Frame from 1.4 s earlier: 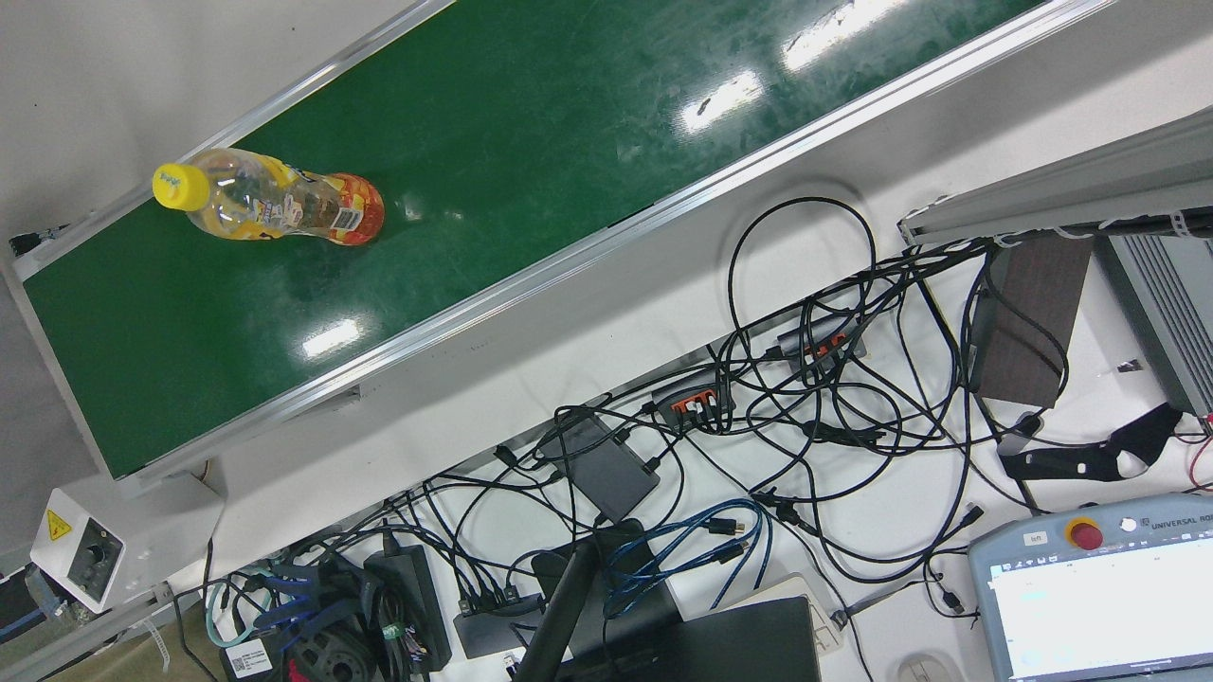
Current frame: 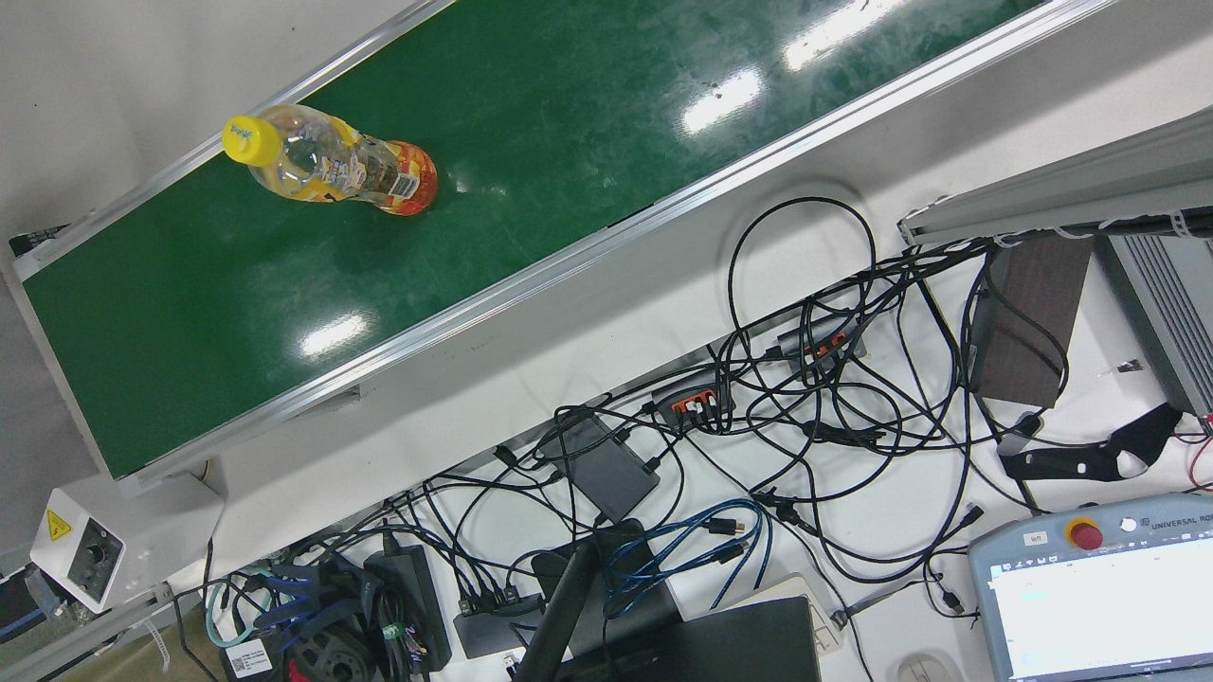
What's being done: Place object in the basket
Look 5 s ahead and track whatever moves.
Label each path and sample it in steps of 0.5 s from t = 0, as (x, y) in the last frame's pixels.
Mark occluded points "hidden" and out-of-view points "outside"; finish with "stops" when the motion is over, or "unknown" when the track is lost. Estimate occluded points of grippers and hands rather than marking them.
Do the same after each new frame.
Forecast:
plastic bottle with yellow cap: (330, 159) (351, 146) (373, 133) (396, 119) (419, 106) (443, 92) (468, 77) (493, 64) (518, 52) (543, 38) (568, 24)

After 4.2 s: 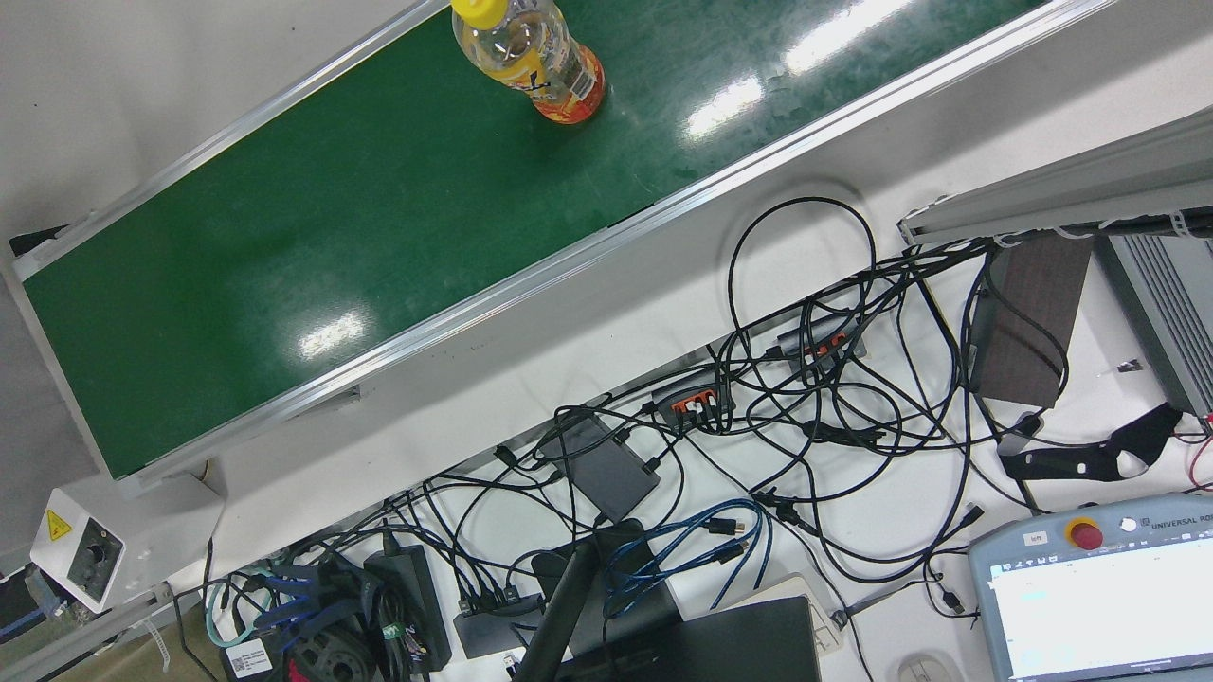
plastic bottle with yellow cap: (527, 47) (552, 32) (577, 21) (603, 14) (628, 6) (659, 3) (687, 1) (713, 0) (739, 0) (764, 0) hidden

